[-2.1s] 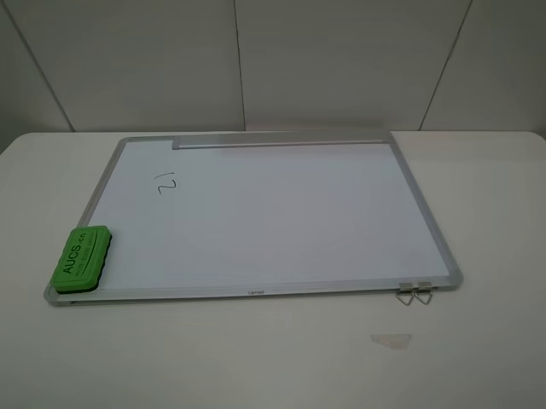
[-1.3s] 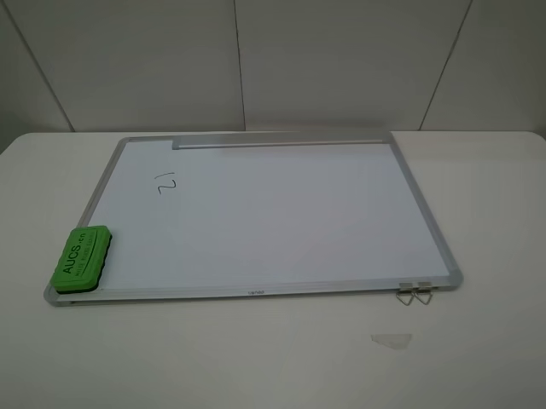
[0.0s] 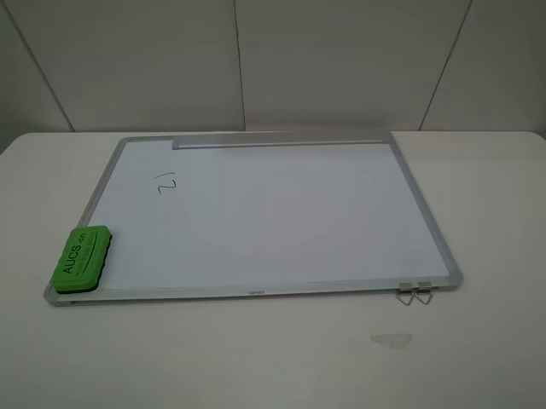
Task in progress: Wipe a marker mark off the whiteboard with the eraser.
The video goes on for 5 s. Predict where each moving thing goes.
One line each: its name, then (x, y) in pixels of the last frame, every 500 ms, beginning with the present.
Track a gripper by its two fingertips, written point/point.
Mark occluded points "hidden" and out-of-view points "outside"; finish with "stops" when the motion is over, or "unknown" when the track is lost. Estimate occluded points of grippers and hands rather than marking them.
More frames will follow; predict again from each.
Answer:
green whiteboard eraser: (82, 259) (82, 259) (82, 259) (82, 259) (82, 259) (82, 259) (82, 259) (83, 260) (78, 239) (69, 201) (66, 134)
black robot gripper: outside outside outside (21, 241)/(83, 231) (57, 257)/(109, 246) (60, 262)/(112, 252) (61, 262)/(113, 252) (63, 262)/(106, 256) (57, 240)/(102, 235) (47, 202)/(94, 197) (44, 131)/(91, 134)

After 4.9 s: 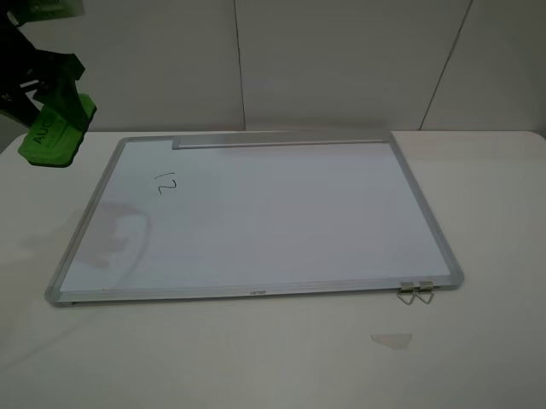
green whiteboard eraser: (58, 130) (109, 154) (159, 178) (174, 182) (177, 179) (165, 175) (140, 171) (181, 177) (197, 182) (168, 183) (126, 184)
black robot gripper: (35, 127)/(84, 130) (90, 149)/(130, 156) (145, 172)/(177, 182) (160, 176)/(190, 187) (163, 174)/(193, 186) (151, 171)/(181, 181) (125, 169)/(157, 177) (168, 172)/(197, 183) (183, 176)/(213, 188) (151, 179)/(187, 189) (106, 184)/(149, 189)

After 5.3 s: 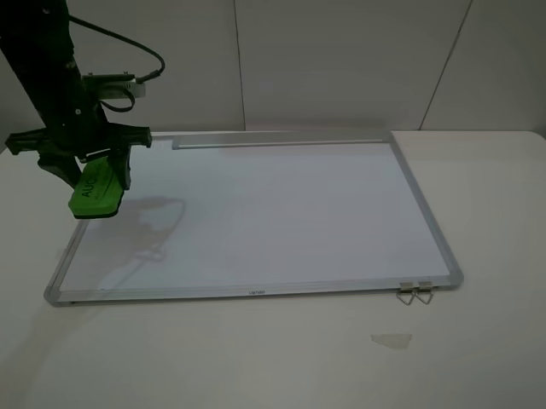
green whiteboard eraser: (99, 185) (91, 238) (86, 243) (91, 248) stops
black robot gripper: (78, 187)/(125, 189) (69, 239)/(117, 240) (65, 243)/(112, 244) (70, 248)/(116, 249) (59, 241)/(110, 241) (39, 231)/(84, 229) (11, 223)/(26, 216) outside outside outside outside

